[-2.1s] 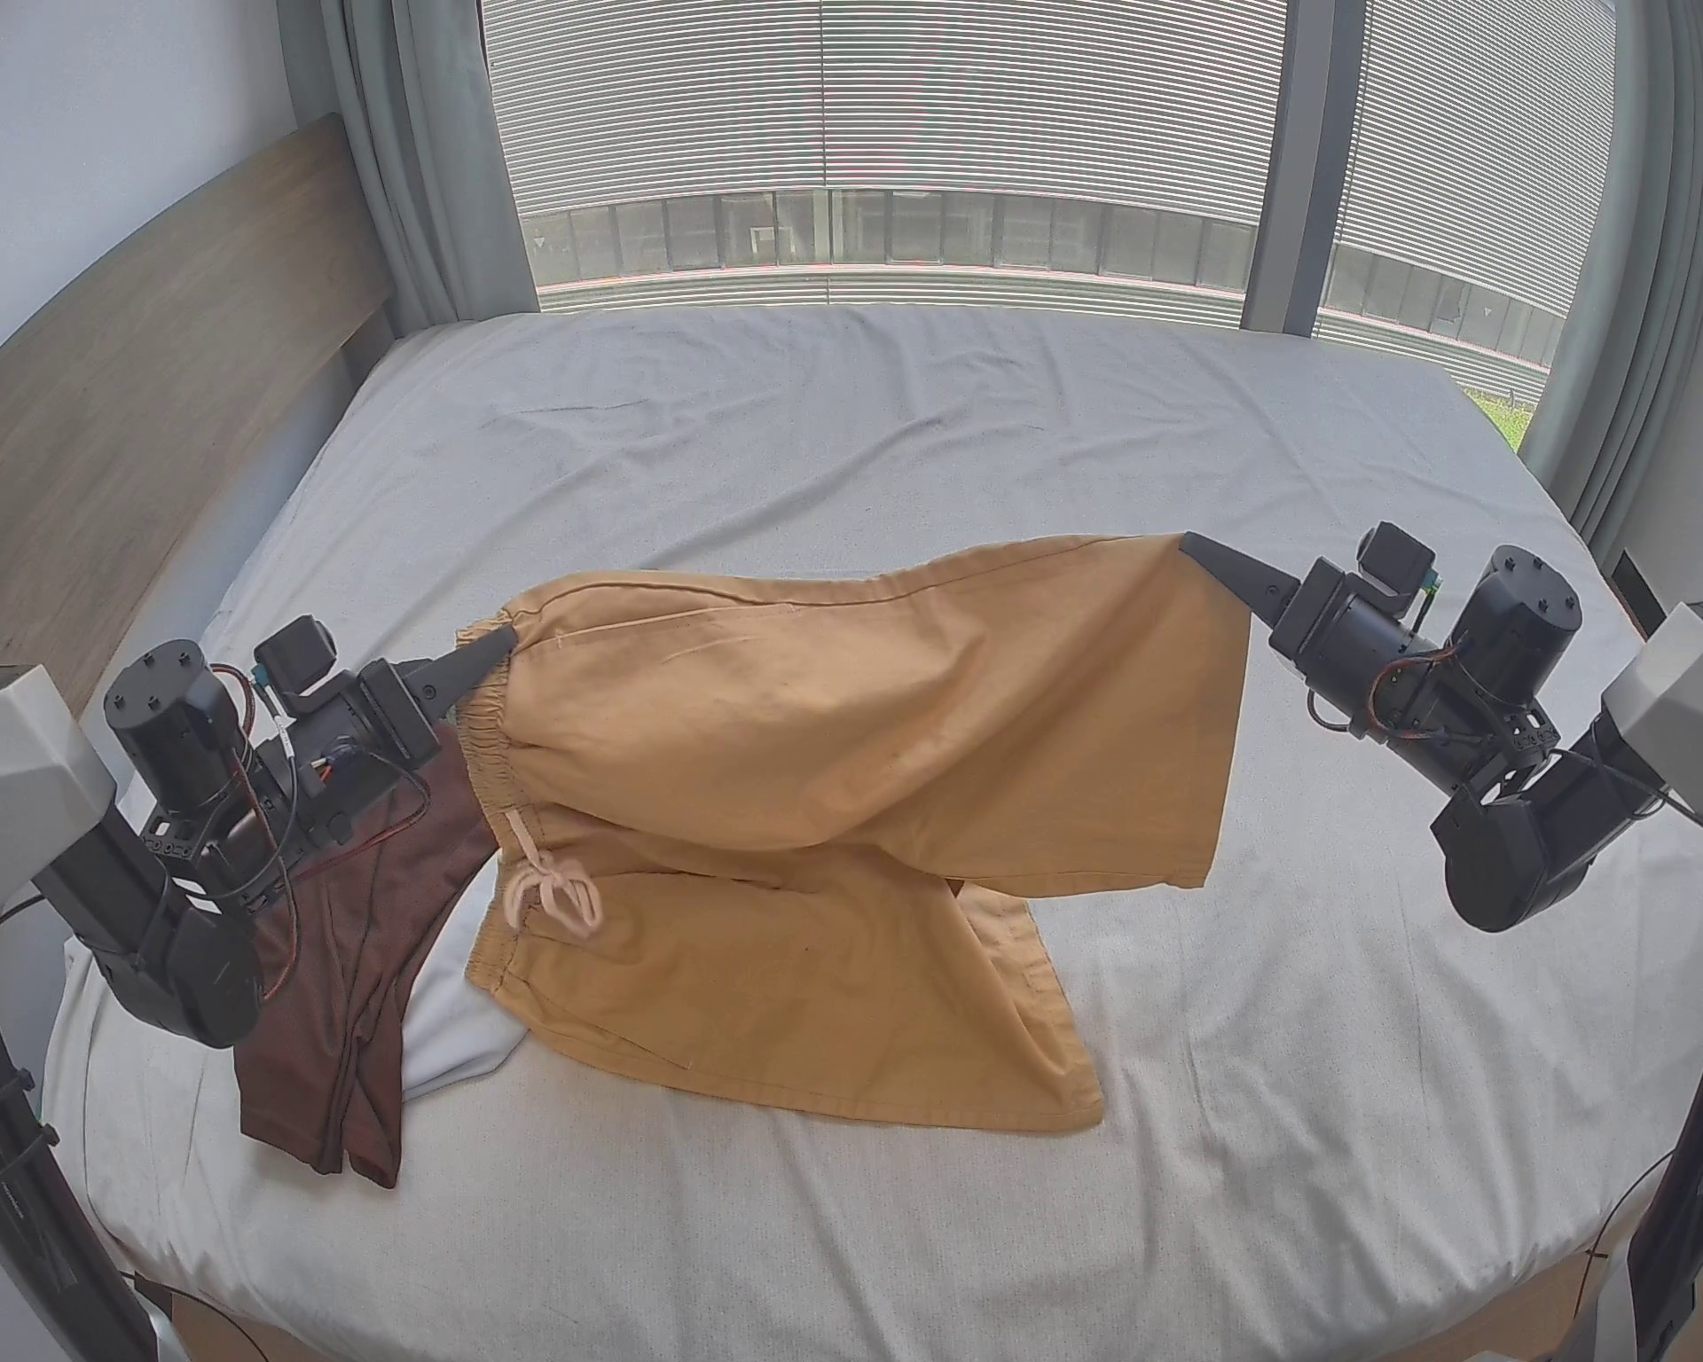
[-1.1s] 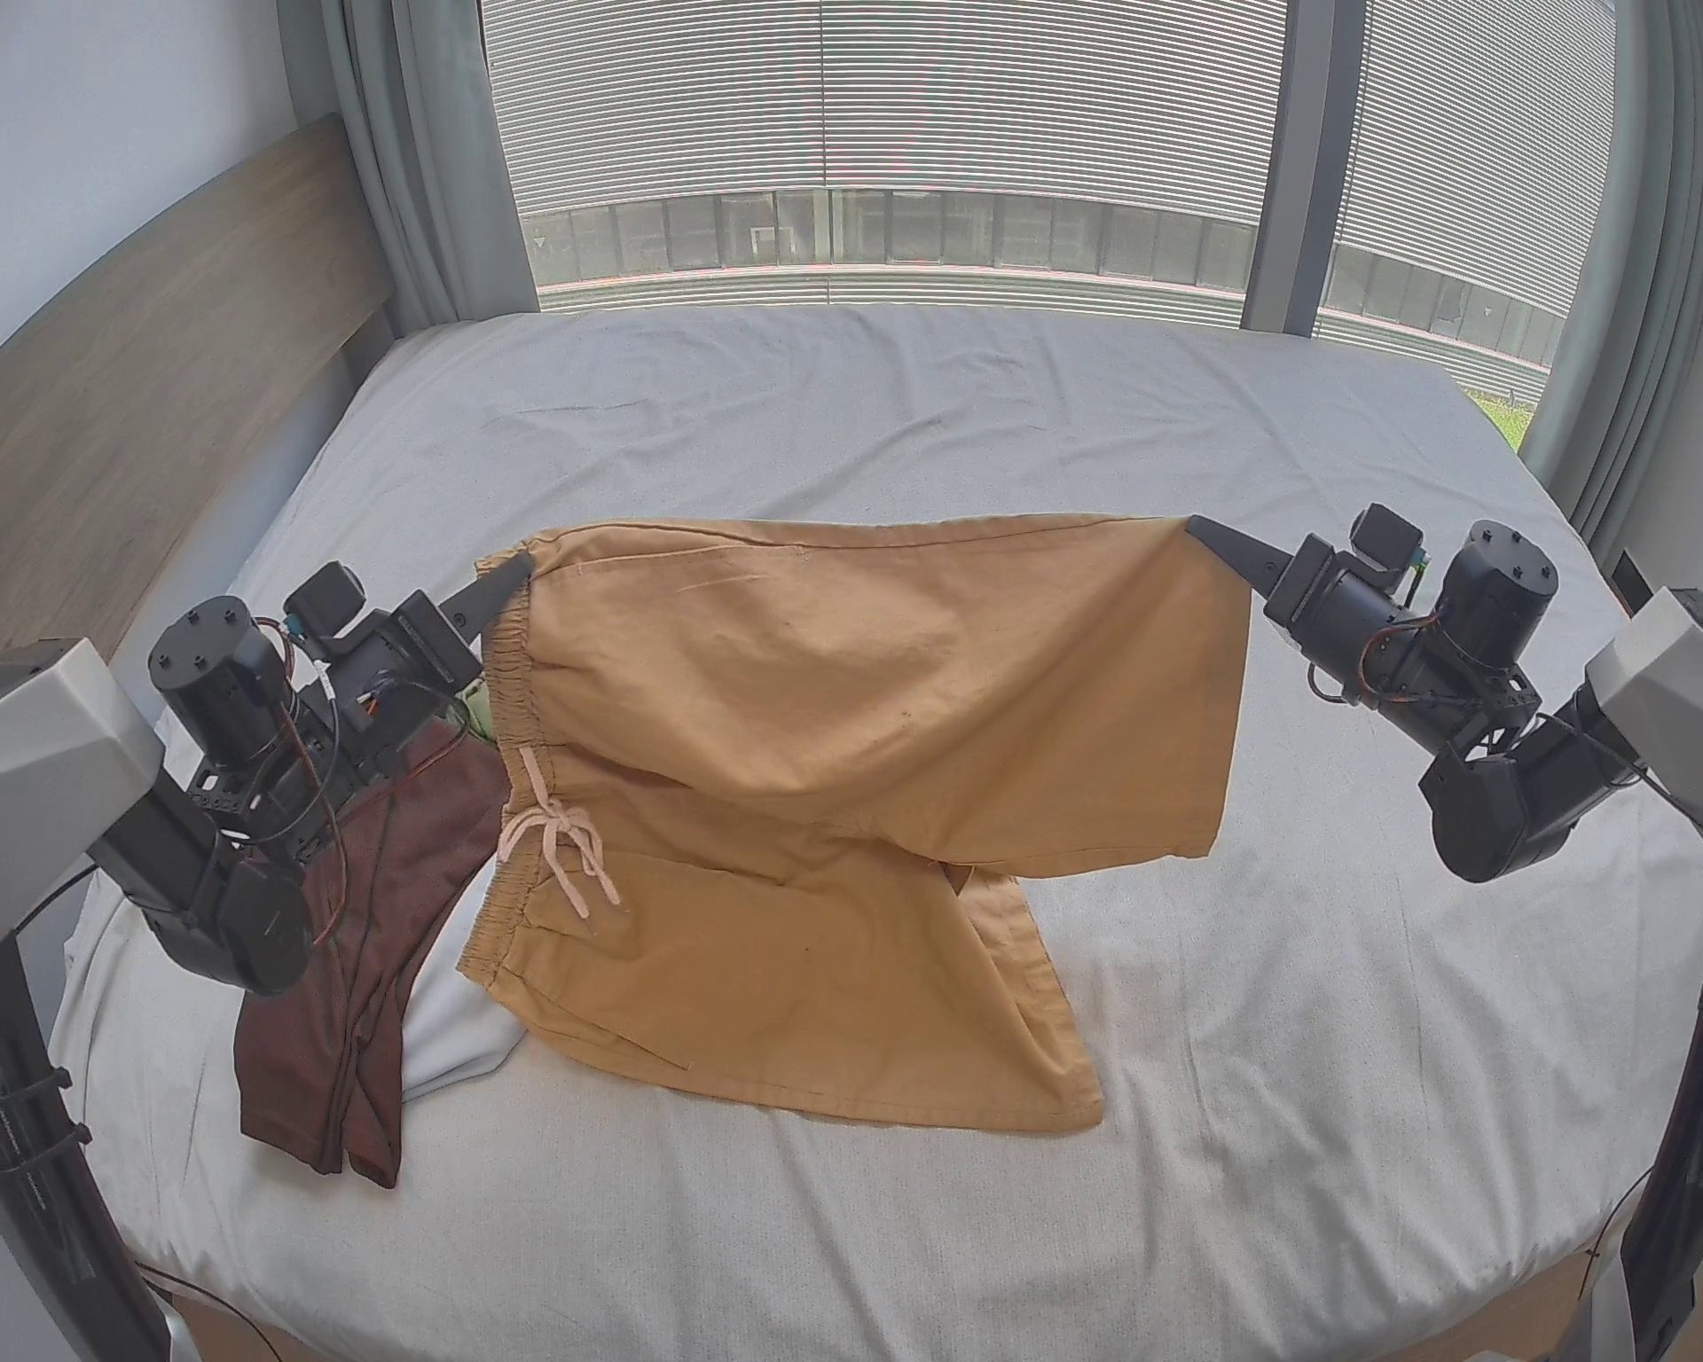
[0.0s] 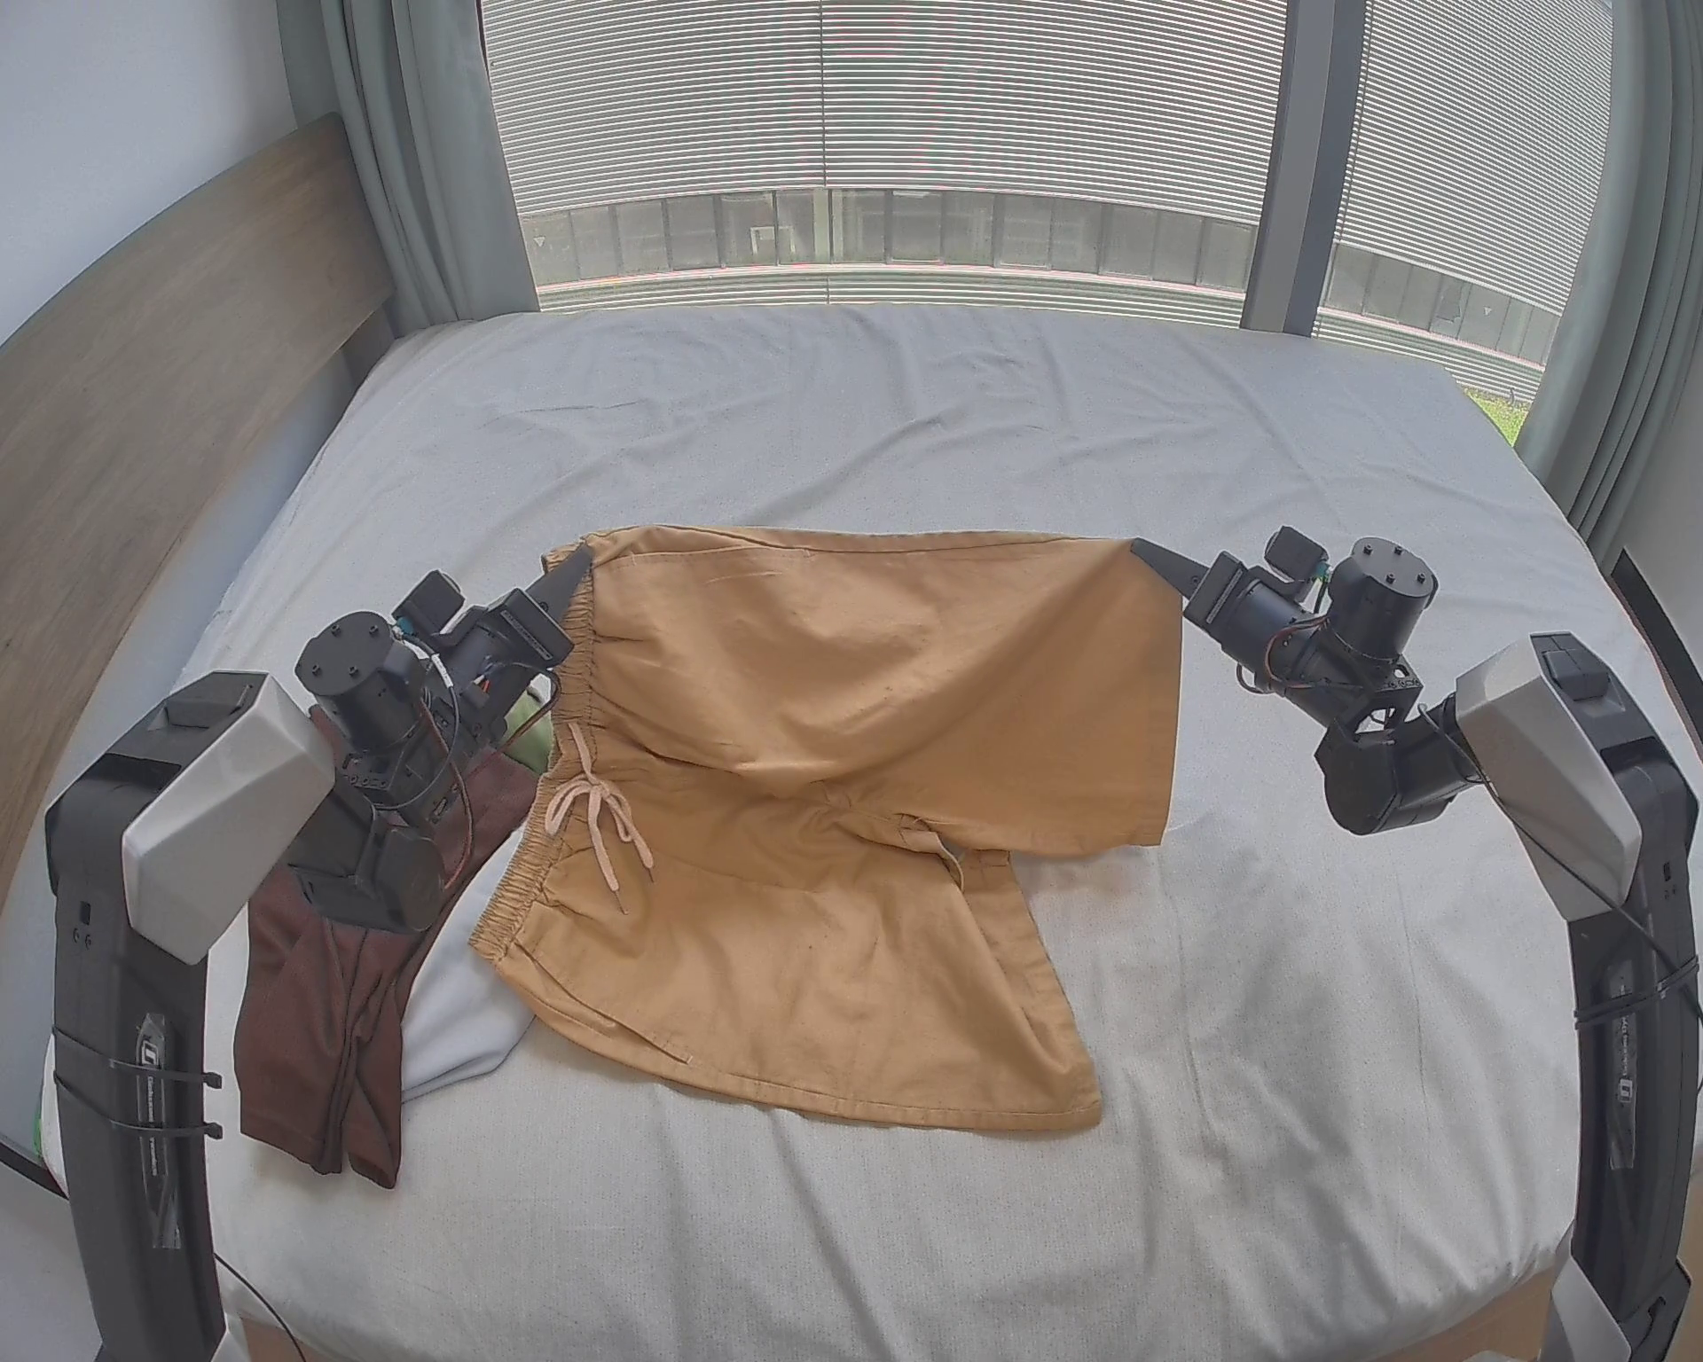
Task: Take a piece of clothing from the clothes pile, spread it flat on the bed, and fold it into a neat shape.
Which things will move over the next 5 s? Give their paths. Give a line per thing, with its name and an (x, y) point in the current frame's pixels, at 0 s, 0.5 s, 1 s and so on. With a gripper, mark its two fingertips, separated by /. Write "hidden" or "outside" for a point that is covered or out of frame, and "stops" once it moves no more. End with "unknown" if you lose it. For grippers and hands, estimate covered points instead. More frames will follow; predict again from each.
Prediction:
tan drawstring shorts: (838, 811) (833, 819) (822, 851) (822, 863) (822, 867) (822, 867) (822, 867) (822, 867) (829, 870) (838, 869) (841, 865)
robot's left gripper: (580, 554)/(584, 552) (570, 563)/(612, 535) (578, 591)/(637, 548) (536, 625)/(606, 577) (523, 663)/(593, 624) (526, 708)/(593, 675) (528, 709)/(596, 676) (530, 717)/(599, 684) (531, 722)/(599, 690) (533, 728)/(601, 696) (540, 746)/(609, 714)
robot's right gripper: (1140, 539)/(1142, 541) (1132, 528)/(1155, 545) (1118, 594)/(1169, 616) (1085, 714)/(1146, 719) (1044, 804)/(1108, 799) (990, 867)/(1056, 856) (963, 879)/(1030, 865) (983, 873)/(995, 870) (1014, 888)/(1019, 887) (1108, 848)/(1112, 848) (1128, 836)/(1132, 836)

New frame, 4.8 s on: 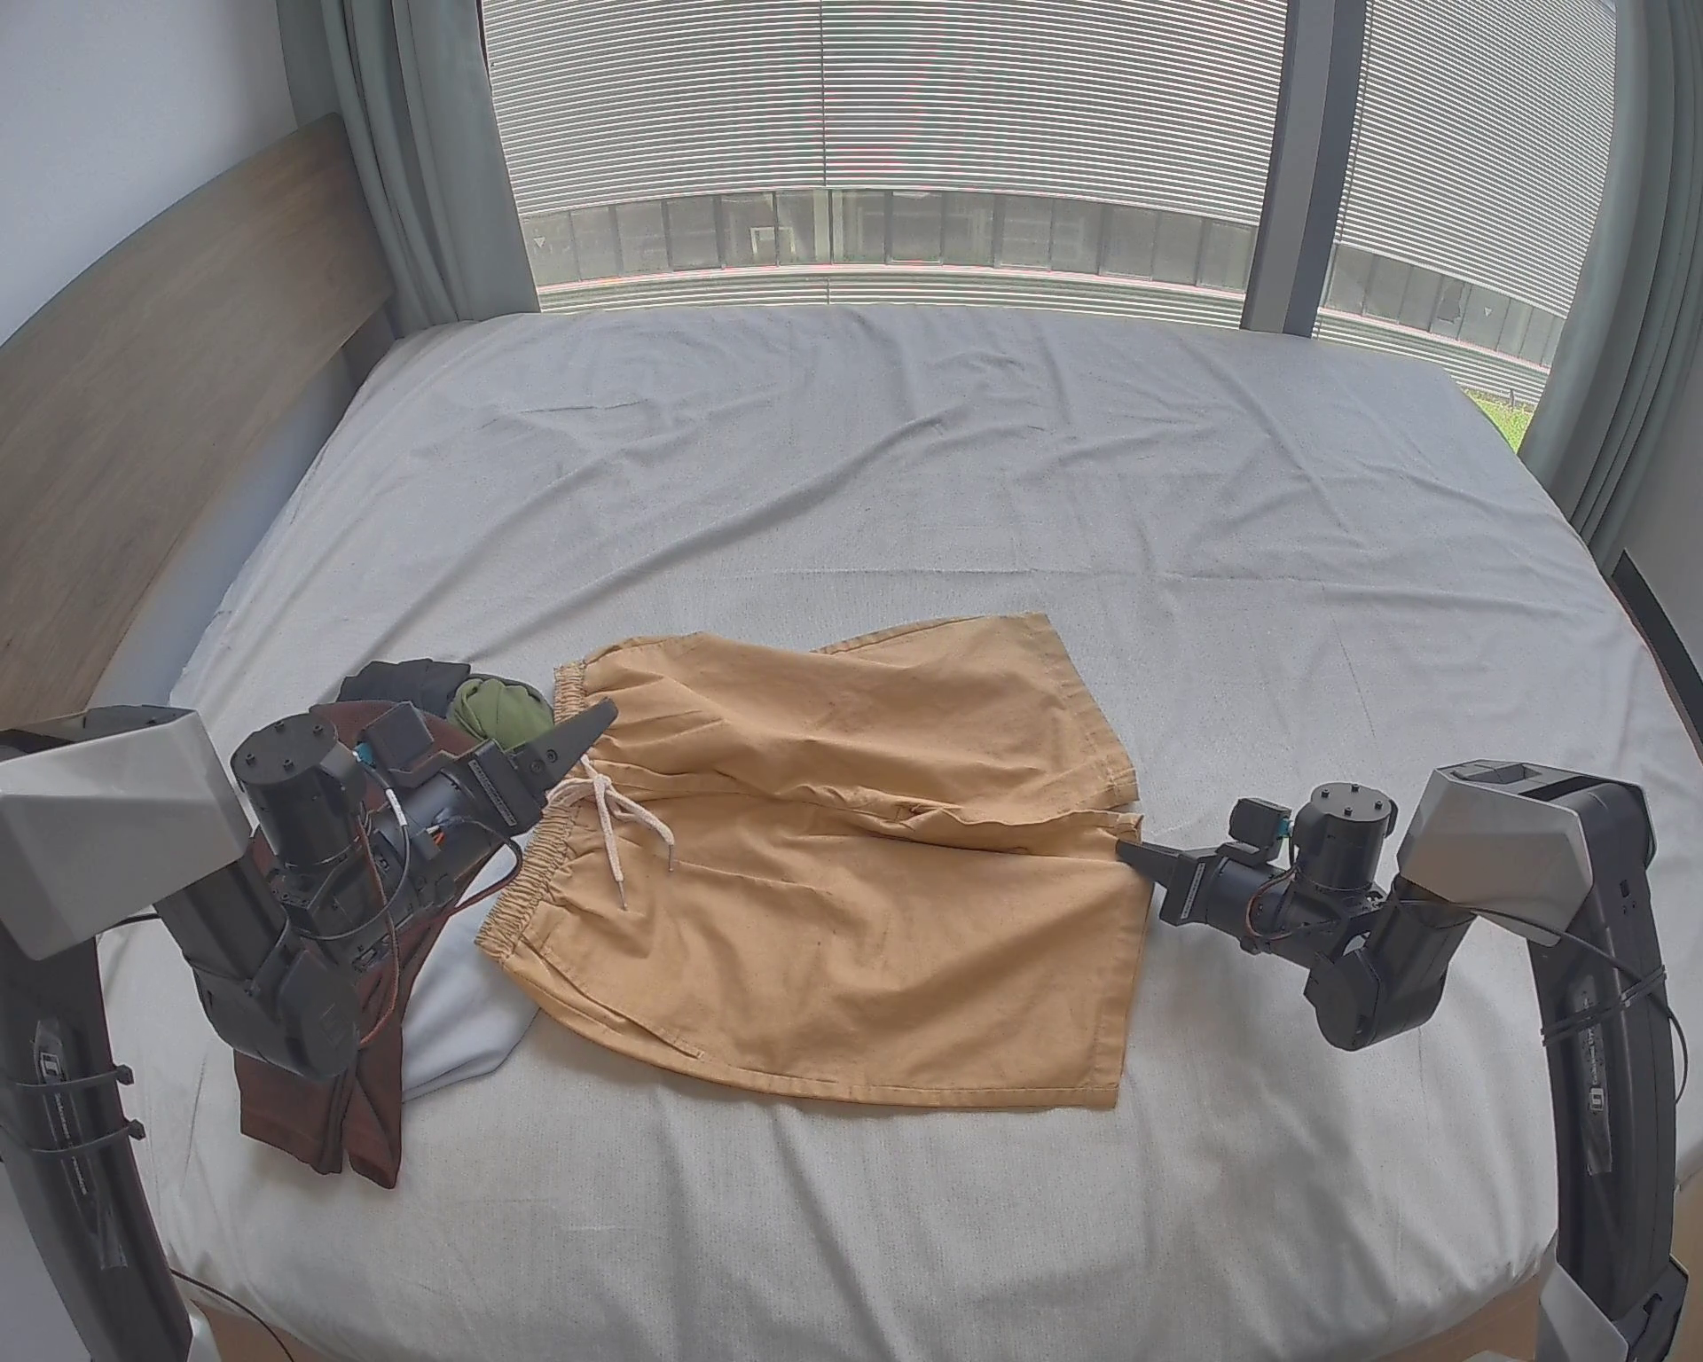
robot's left gripper: (538, 739)/(607, 707) (542, 748)/(611, 717) (511, 751)/(578, 718) (457, 823)/(525, 795) (458, 910)/(529, 889) (475, 951)/(545, 928) (481, 939)/(550, 916) (514, 932)/(519, 930) stops
robot's right gripper: (1124, 839)/(1129, 839) (1130, 836)/(1135, 836) (1148, 780)/(1212, 781) (1111, 809)/(1178, 798) (1092, 840)/(1160, 826) (1088, 849)/(1157, 835) (1085, 858)/(1153, 843) (1083, 882)/(1151, 868) (1075, 1023)/(1145, 1012) (1047, 1074)/(1119, 1059) (1069, 1075)/(1100, 1069)

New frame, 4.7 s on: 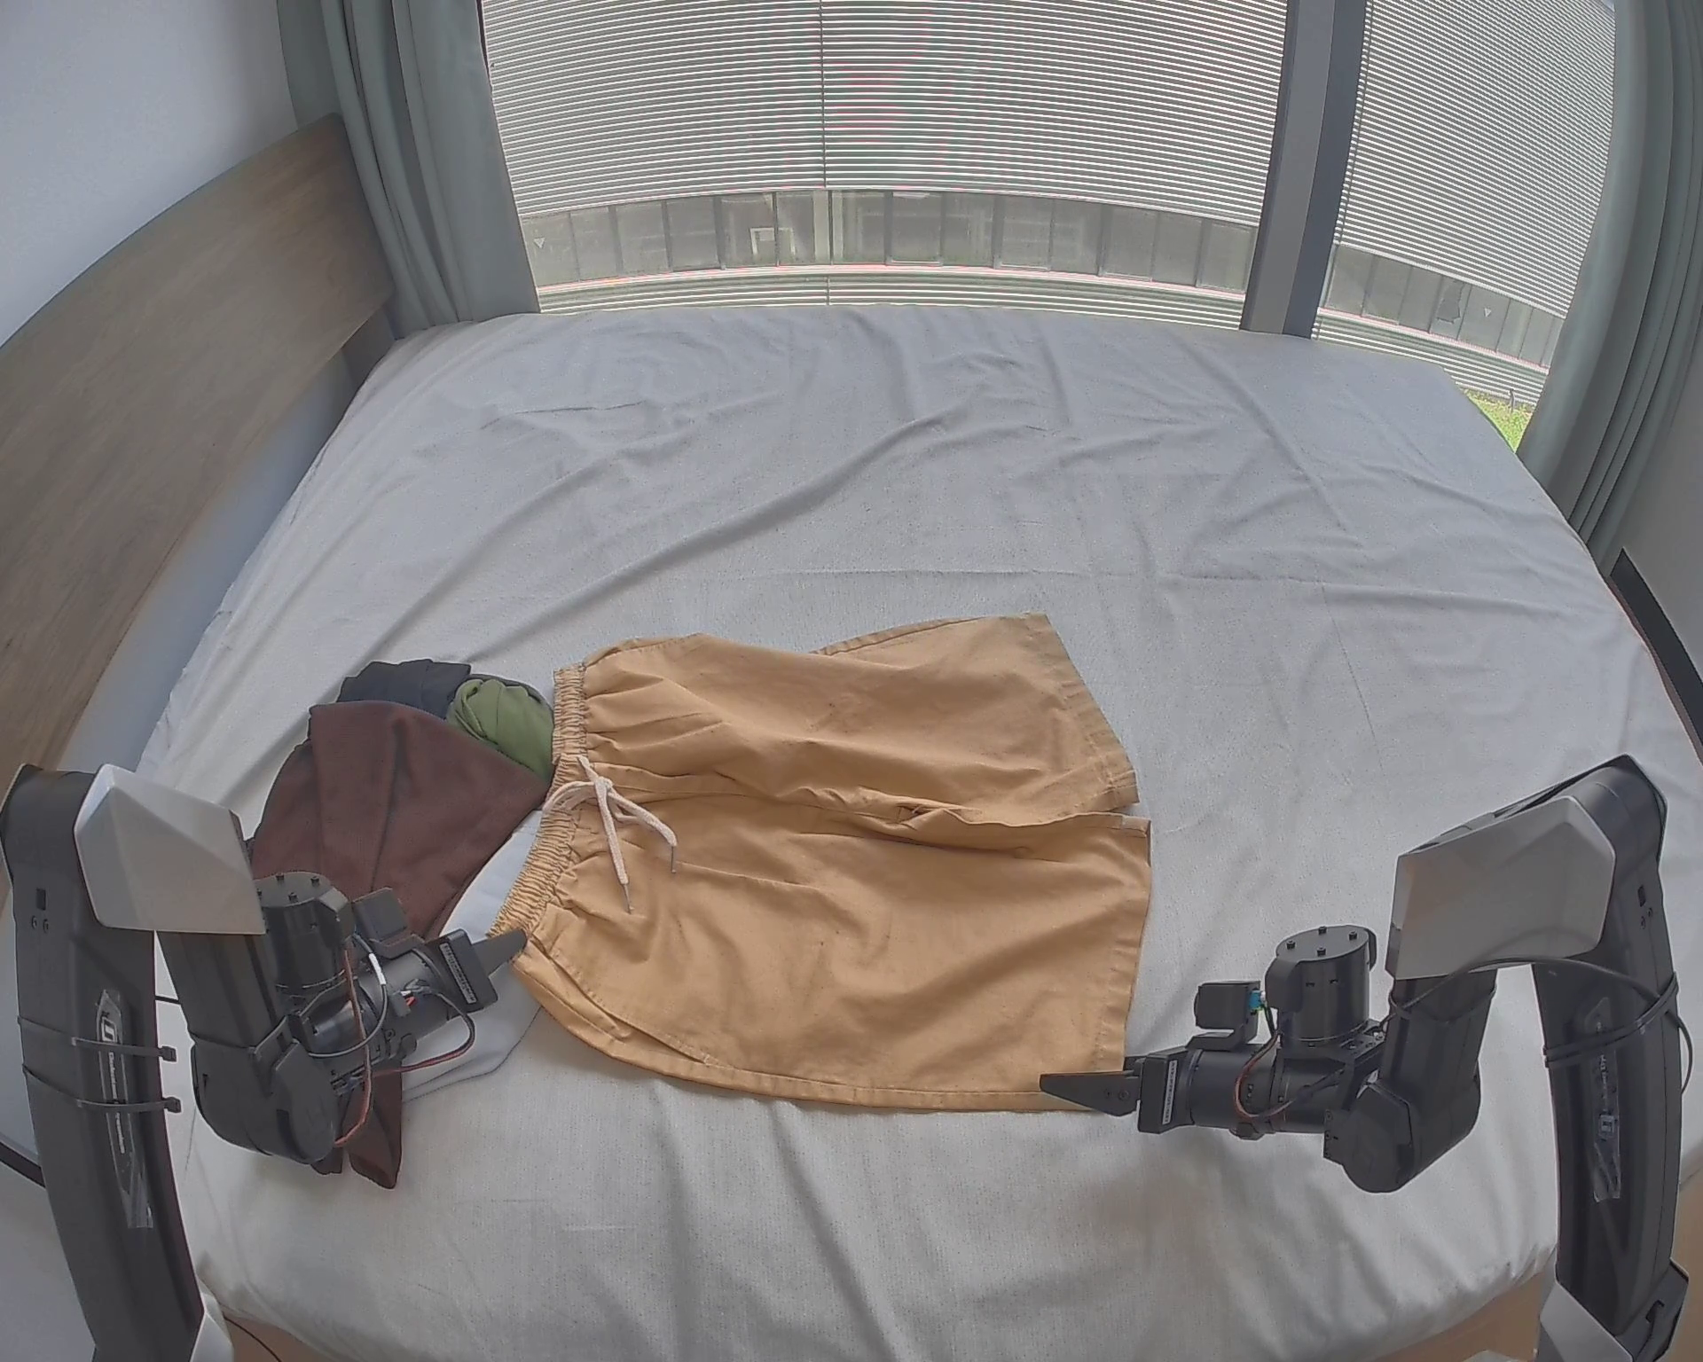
tan drawstring shorts: (843, 865) (843, 865) (854, 872) (862, 899) (866, 928) (868, 944) (861, 913) (860, 869) (862, 843) (866, 827) (871, 810)
robot's left gripper: (516, 936)/(521, 934) (517, 937)/(522, 936) (527, 960)/(533, 958) (525, 1024)/(531, 1024) (522, 1085)/(528, 1086) (516, 1133)/(523, 1135) (518, 1056)/(524, 1057) (531, 912)/(537, 912) (525, 893)/(531, 893) (522, 887)/(528, 886) (517, 865)/(523, 864)
robot's right gripper: (1046, 1078)/(1118, 1063) (1083, 1072)/(1088, 1071) (1124, 1070)/(1128, 1069) (1159, 1086)/(1163, 1085) (1182, 1139)/(1186, 1138) (1193, 1167)/(1198, 1166) (1186, 1053)/(1190, 1052) (1184, 919)/(1188, 919) (1190, 823)/(1193, 823) (1185, 766)/(1189, 767) (1179, 705)/(1183, 706)

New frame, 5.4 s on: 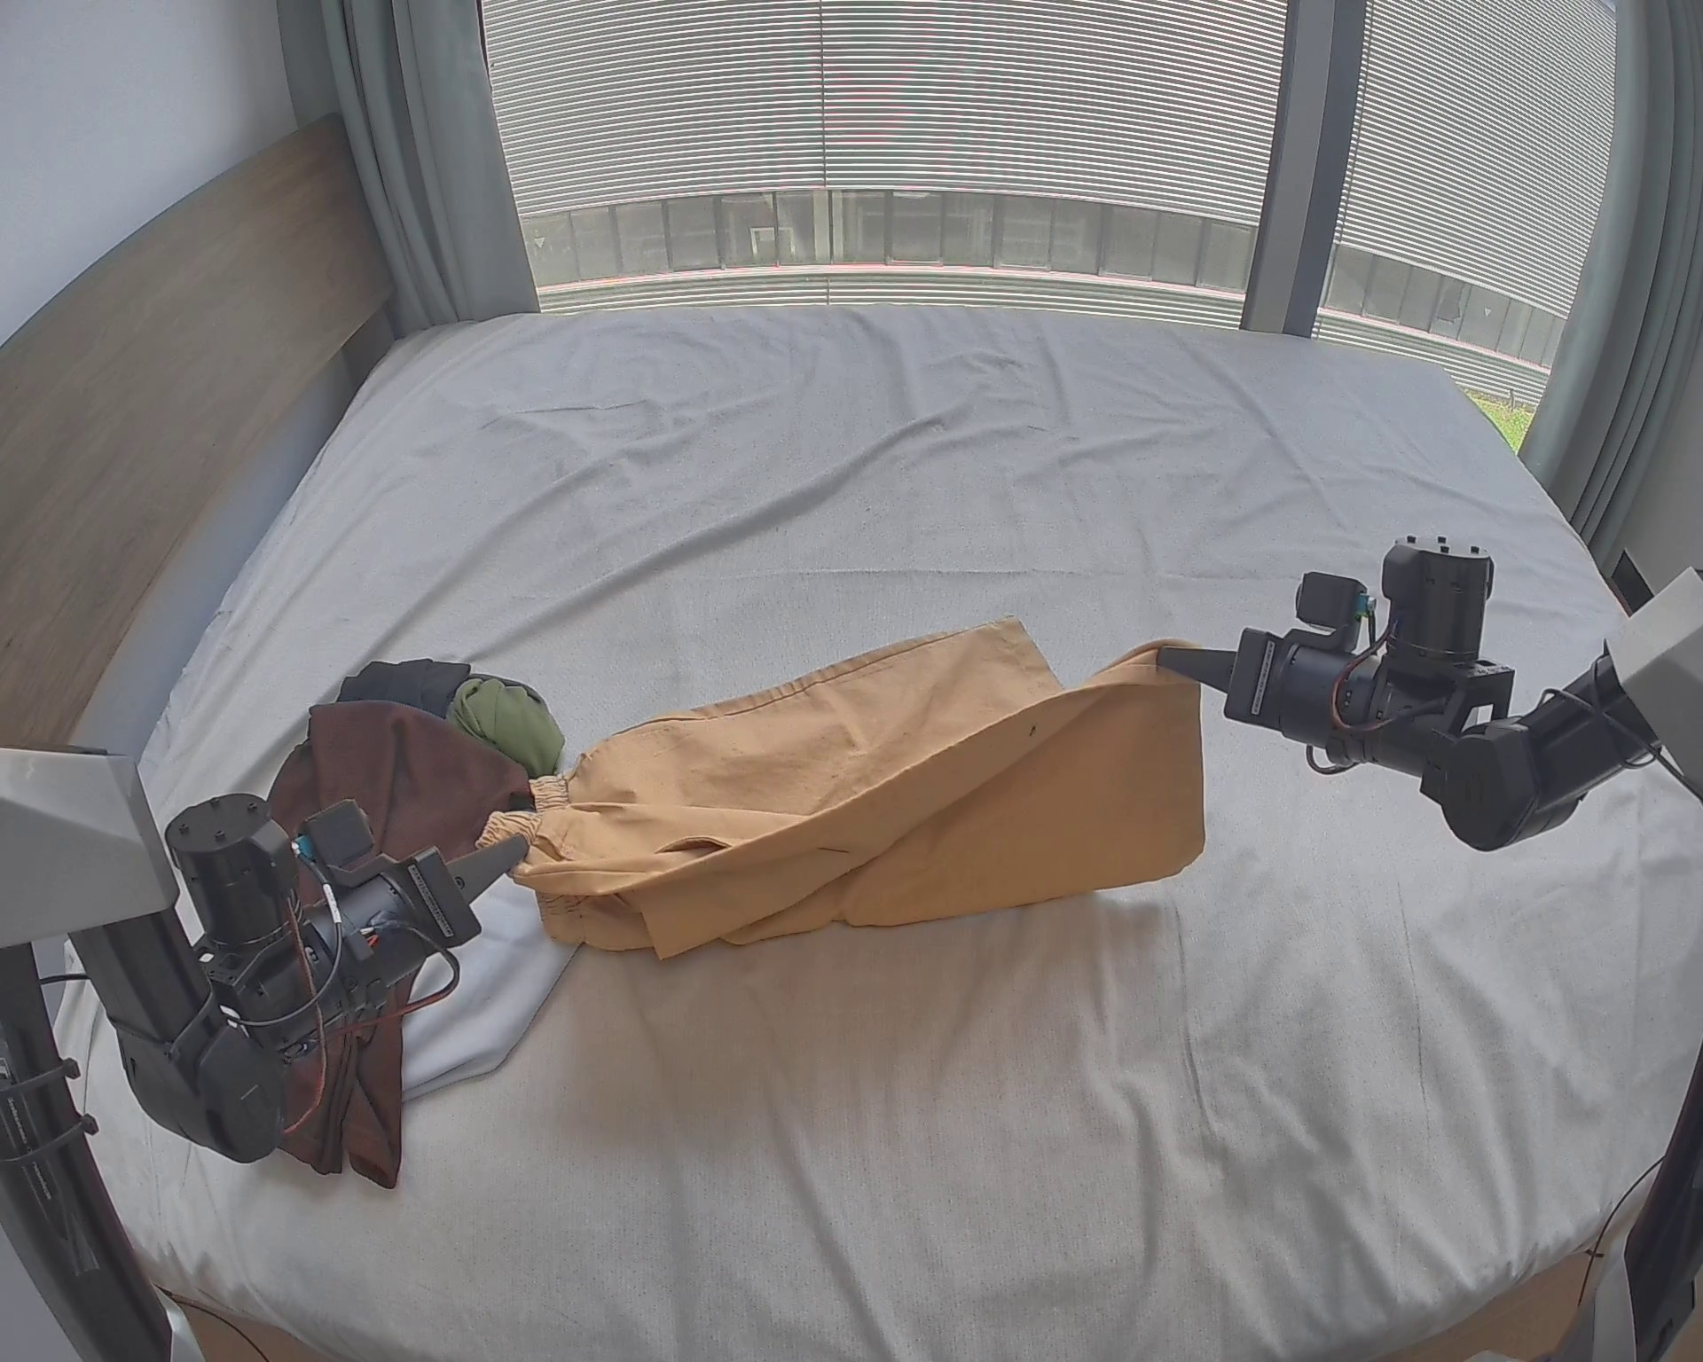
tan drawstring shorts: (876, 795) (873, 785) (868, 777) (860, 771) (857, 774) (851, 784) (846, 794) stops
robot's left gripper: (513, 844)/(518, 841) (508, 821)/(513, 818) (515, 803)/(520, 799) (515, 794)/(520, 790) (515, 800)/(522, 794) (465, 805)/(528, 752) (466, 801)/(529, 748) (509, 828)/(581, 786) (521, 841)/(598, 807) stops
robot's right gripper: (1165, 650)/(1169, 651) (1129, 599)/(1132, 600) (1103, 582)/(1107, 583) (1084, 570)/(1088, 571) (1071, 569)/(1075, 570) (1020, 576)/(1093, 591) (1016, 604)/(1093, 620) (1026, 710)/(1106, 729) (1013, 783)/(1093, 798) (1007, 846)/(1090, 860) (992, 877)/(1074, 891)

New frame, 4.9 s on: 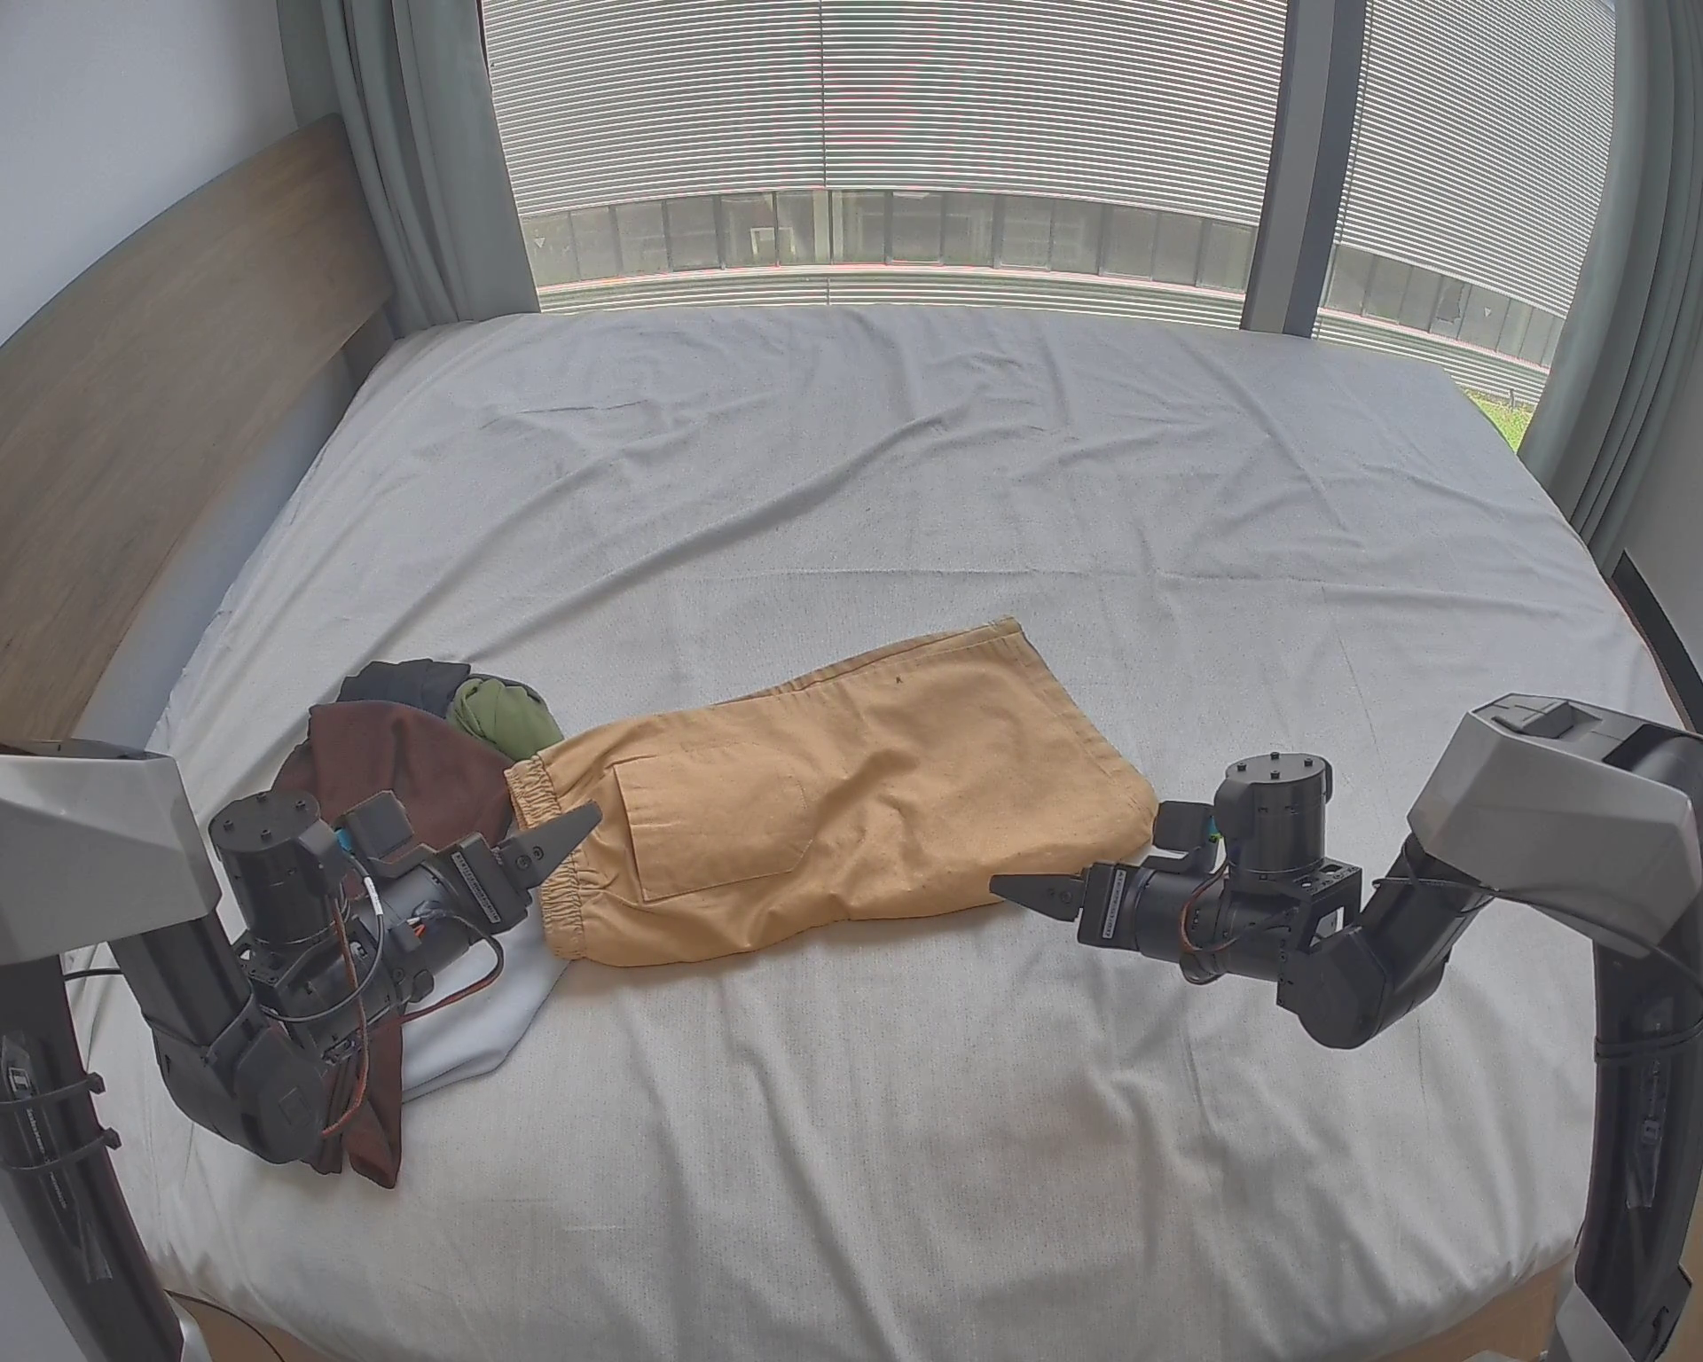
tan drawstring shorts: (841, 803) (841, 803) (841, 803) (841, 803) (841, 803) (841, 803) (853, 817) (872, 841) (903, 884) (929, 924) (945, 948)
robot's right gripper: (997, 874)/(1079, 887) (971, 886)/(1050, 908) (959, 868)/(1039, 890) (953, 812)/(1034, 836) (940, 784)/(1021, 809) (960, 805)/(992, 814) (984, 838)/(989, 838) (1008, 867)/(1013, 867) (1046, 926)/(1052, 926) (1087, 986)/(1093, 986) (1101, 1016)/(1107, 1015)

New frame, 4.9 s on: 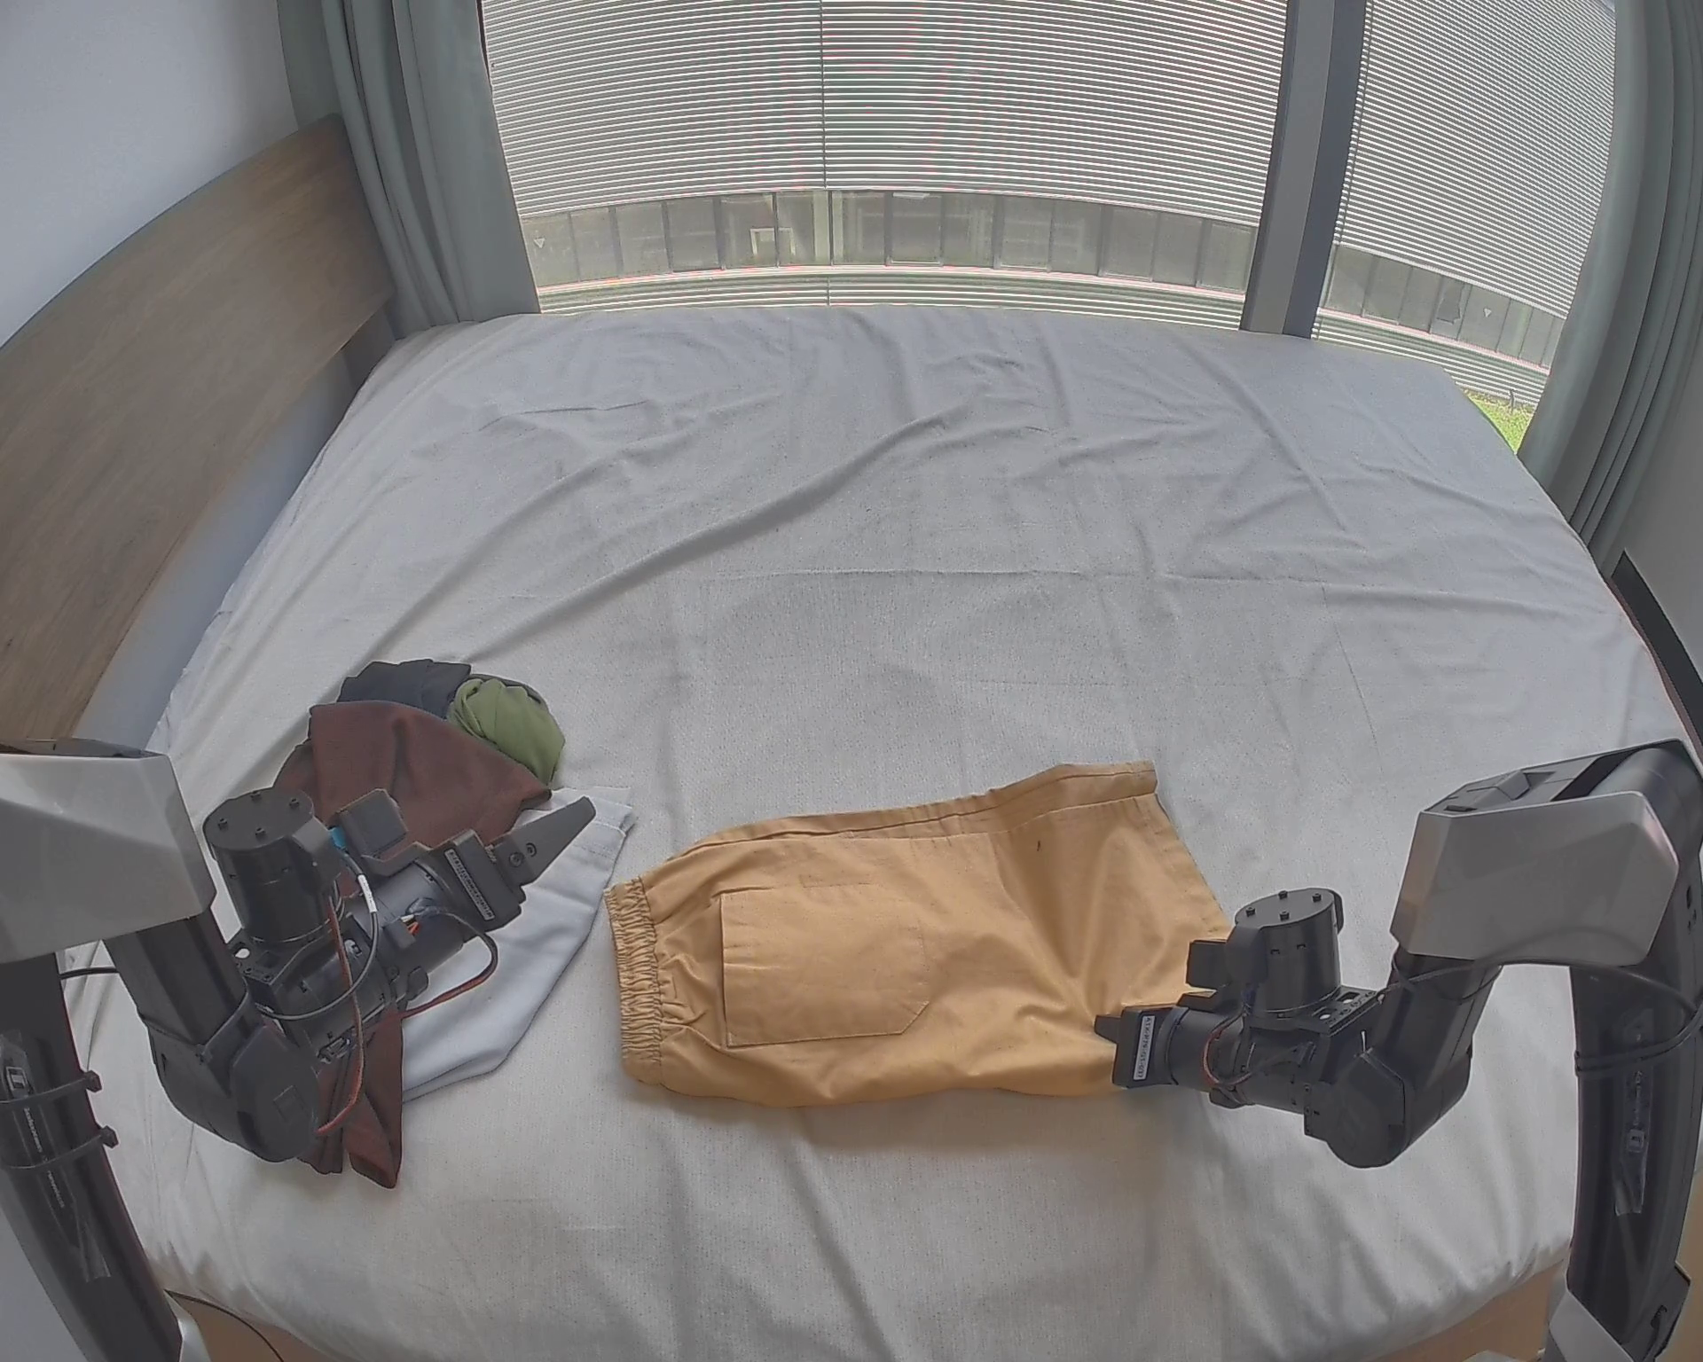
tan drawstring shorts: (945, 947) (945, 953) (945, 955) (945, 955) (945, 955) (945, 955) (945, 955) (938, 953) (916, 951) (887, 949) (857, 947)
robot's left gripper: (510, 842)/(586, 807) (510, 843)/(587, 808) (527, 881)/(604, 849) (553, 940)/(631, 910) (601, 998)/(680, 969) (624, 1027)/(705, 1000) (663, 1002)/(739, 967) (674, 985)/(719, 962) (635, 939)/(644, 934) (576, 923)/(584, 918) (555, 924)/(563, 919)
robot's right gripper: (1101, 1014)/(1106, 1014) (1075, 1033)/(1134, 1028) (1003, 1151)/(1099, 1119) (957, 1002)/(1047, 973) (979, 950)/(1067, 927) (991, 938)/(1078, 918) (991, 924)/(1077, 903) (988, 928)/(1074, 906) (991, 932)/(1077, 911) stops

